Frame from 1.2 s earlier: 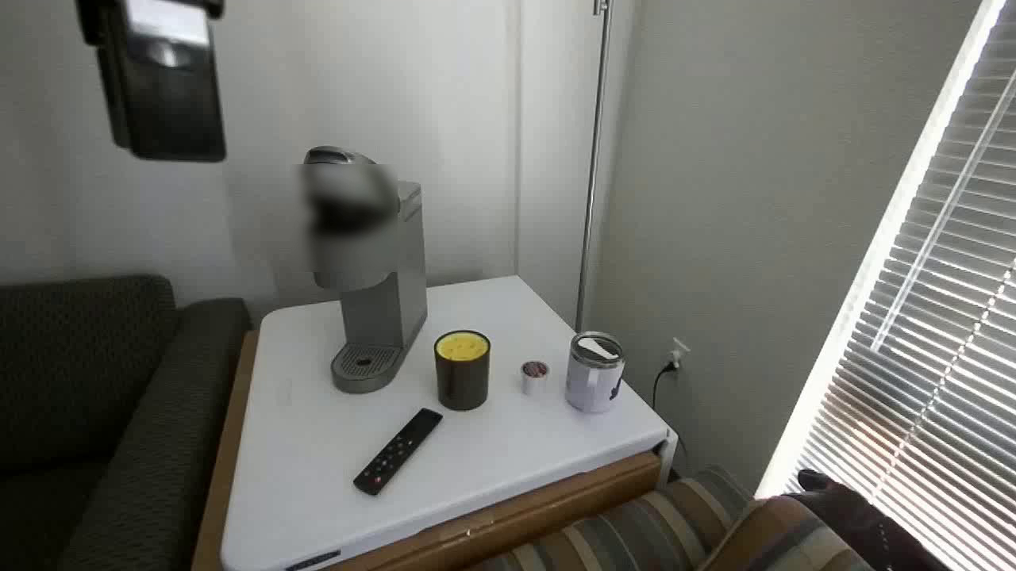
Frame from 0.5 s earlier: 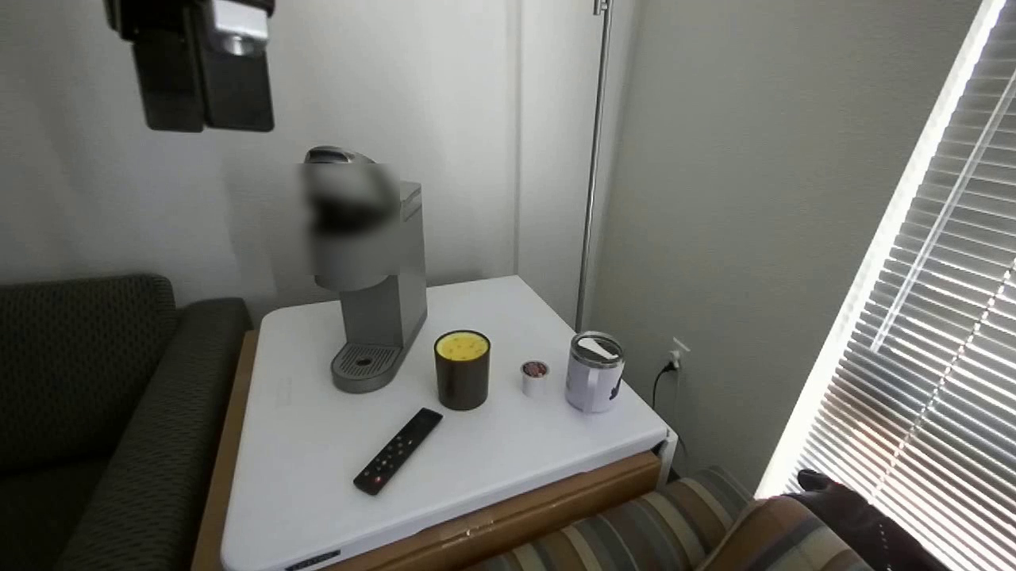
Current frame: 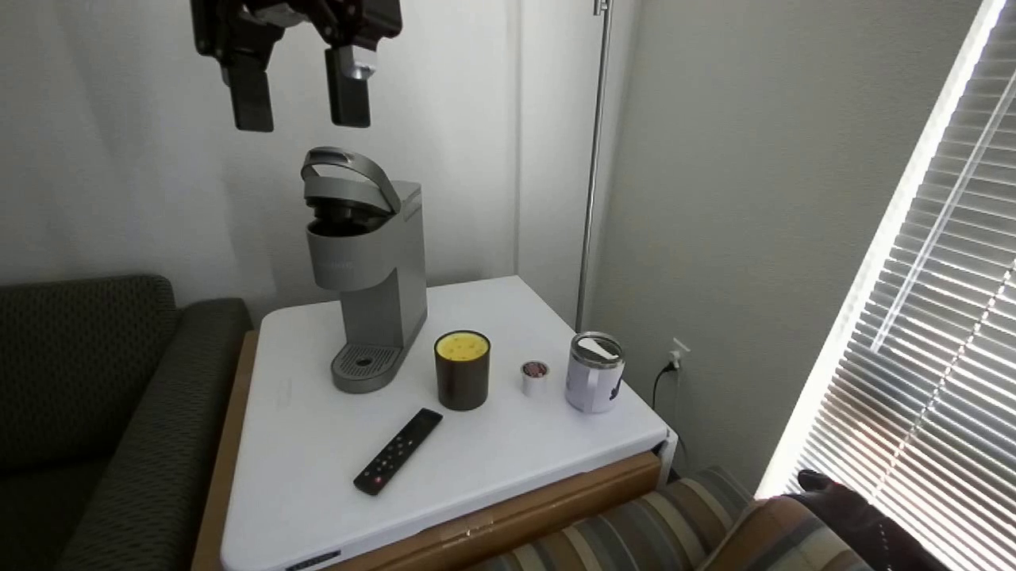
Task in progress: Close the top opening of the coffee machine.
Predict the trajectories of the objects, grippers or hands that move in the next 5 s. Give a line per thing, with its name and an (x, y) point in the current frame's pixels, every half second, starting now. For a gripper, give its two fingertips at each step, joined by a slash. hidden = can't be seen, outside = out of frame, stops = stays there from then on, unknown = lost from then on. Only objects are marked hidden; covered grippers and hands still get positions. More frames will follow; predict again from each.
gray coffee machine lid: (349, 186) (349, 186) (349, 186) (349, 186) (349, 186) (349, 186) (349, 186) (349, 187) (349, 192) (349, 203) (346, 212)
gripper: (358, 125)/(264, 132) (398, 148)/(309, 149) (394, 129)/(315, 132) (367, 121)/(319, 124) (333, 125)/(326, 125) (340, 124)/(340, 125) (342, 140)/(341, 140) (337, 150)/(337, 150) (332, 157)/(332, 157) (326, 181)/(325, 180) (322, 191)/(322, 191)

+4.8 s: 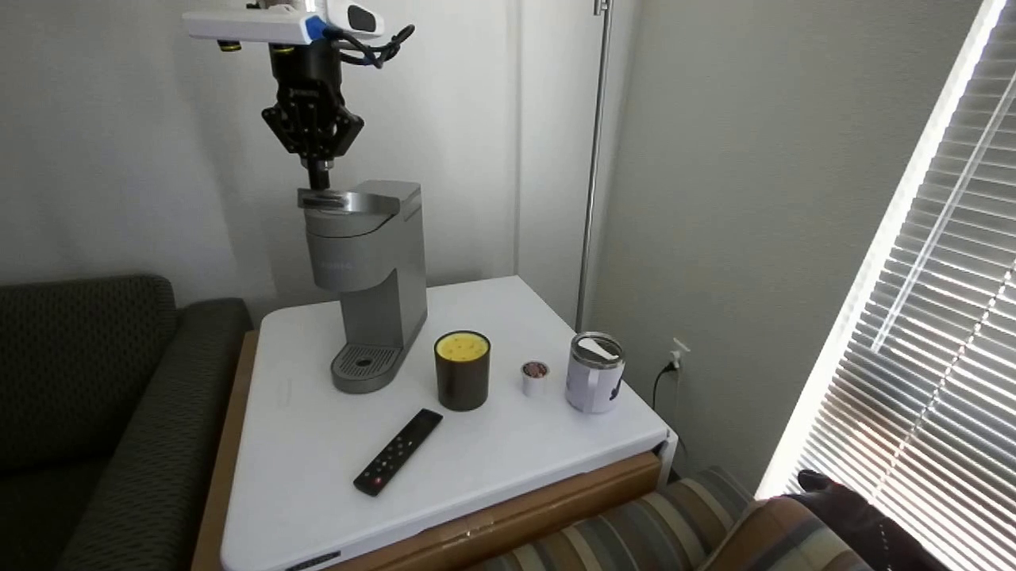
gripper: (323, 190)/(322, 190) (321, 194)/(320, 194) (307, 225)/(306, 225) (300, 227)/(299, 227) (302, 226)/(301, 226) (299, 217)/(298, 217) (275, 190)/(274, 190) (268, 167)/(245, 167) (268, 158)/(207, 156) (255, 155)/(180, 147) (251, 154)/(176, 145)

